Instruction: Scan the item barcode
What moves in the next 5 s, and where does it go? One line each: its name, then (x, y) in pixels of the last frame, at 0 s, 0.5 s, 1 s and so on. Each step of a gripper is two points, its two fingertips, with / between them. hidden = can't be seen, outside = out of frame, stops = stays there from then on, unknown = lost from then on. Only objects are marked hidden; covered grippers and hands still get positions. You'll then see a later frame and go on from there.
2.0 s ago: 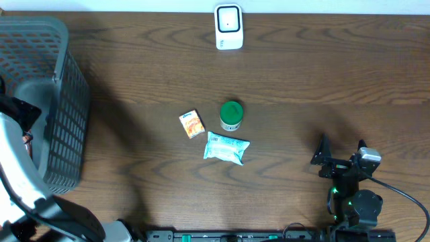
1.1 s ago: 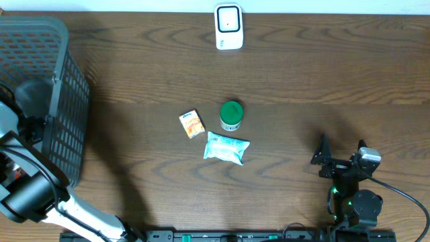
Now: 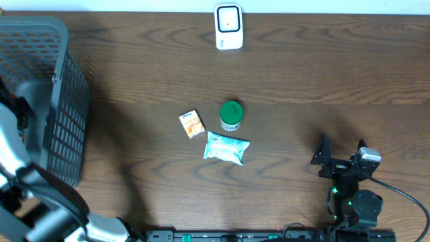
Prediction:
red candy bar: (15, 118) (49, 99) (83, 81) (118, 63) (167, 118) (176, 131) stops
robot's left gripper: (18, 116)/(20, 116) (14, 114)/(16, 114) outside (130, 60)/(131, 60) (180, 116)/(181, 116) (173, 125)/(188, 118) (143, 86)/(177, 72) (75, 53)/(121, 36) (12, 64)/(77, 46) outside/(39, 53) outside/(14, 72)
robot's right gripper: (324, 134)/(358, 140) (324, 134)/(358, 140) (324, 134)/(358, 140) (324, 134)/(358, 140) (324, 134)/(358, 140) (324, 134)/(358, 140) (324, 134)/(358, 140) (324, 134)/(358, 140) (326, 134)/(360, 140) (308, 139)/(338, 138) (301, 122)/(331, 127)

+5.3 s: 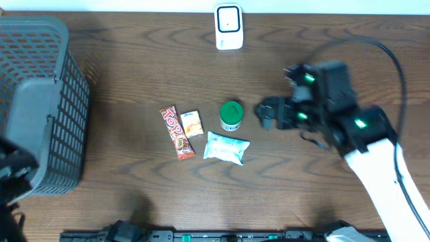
jar with green lid: (231, 116) (231, 116) (231, 116) (231, 116) (231, 116) (231, 116) (231, 116) (232, 118) (234, 117) (238, 115) (241, 112)
robot's right gripper: (255, 108)/(288, 107) (222, 104)/(255, 111) (221, 95)/(254, 106) (215, 101)/(248, 105) (217, 115)/(248, 120) (216, 117)/(245, 124) (221, 116)/(241, 122) (222, 120)/(241, 126) (223, 116)/(240, 127) (229, 111)/(243, 124) (227, 106)/(241, 119)

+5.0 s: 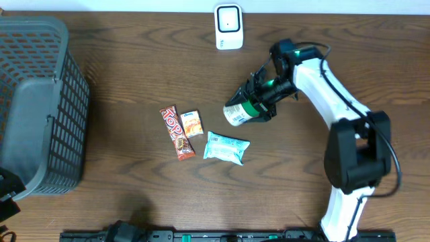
jar with green lid: (241, 112) (249, 71) (217, 56) (217, 56) (214, 56) (216, 56) (220, 56) hidden hidden (243, 100) (249, 112)
robot's right gripper: (227, 106)/(241, 119) (237, 64)/(255, 72) (239, 45)/(269, 52) (229, 65)/(260, 68) (210, 55)/(240, 56) (202, 62)/(230, 60) (215, 65)/(232, 64) (231, 88)/(250, 86) (238, 116)/(257, 112) (236, 113)/(254, 110) (234, 139)/(264, 135)

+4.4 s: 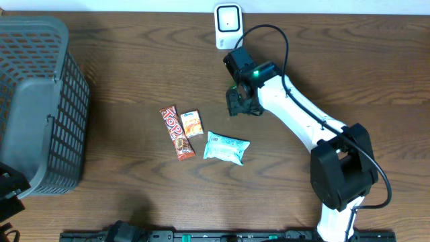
jar with green lid: (242, 97) (247, 110) (252, 120) (252, 120) (252, 120) (251, 122) (244, 106) (239, 91) (236, 87) (234, 82) (233, 81)
robot's right gripper: (234, 108)/(253, 105) (239, 137)/(263, 133) (232, 115)/(264, 111) (245, 101)/(275, 114) (247, 102)/(269, 118) (249, 114)/(263, 123) (237, 97)/(254, 102) (228, 70)/(246, 71) (210, 68)/(229, 70) (217, 74)/(240, 79) (201, 79)/(231, 81)

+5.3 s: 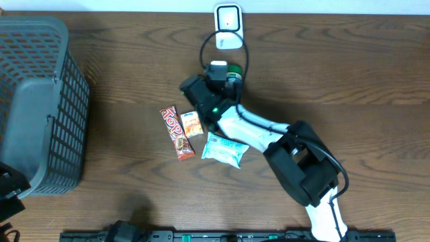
jar with green lid: (233, 81) hidden hidden (241, 101) hidden hidden hidden (242, 102) (242, 102) (240, 101) (237, 100)
robot's right gripper: (207, 81)/(234, 82) (240, 80)/(260, 84) (242, 85)/(259, 89) (234, 87)/(253, 90) (238, 86)/(257, 89) (235, 99)/(258, 104) (237, 64)/(270, 76) (243, 82)/(275, 89) (229, 82)/(260, 84) (227, 94)/(254, 94) (230, 98)/(248, 98)

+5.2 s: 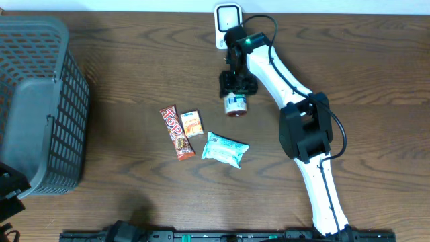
jar with green lid: (236, 99) (209, 83) (216, 70) (227, 56) (235, 34) hidden hidden (222, 7) hidden hidden hidden
robot's right gripper: (221, 95)/(238, 95) (193, 78)/(207, 74) (200, 64)/(216, 58) (207, 46)/(226, 38) (218, 27)/(240, 19) outside outside outside (215, 4)/outside (241, 0)/outside (330, 54)/(352, 50)

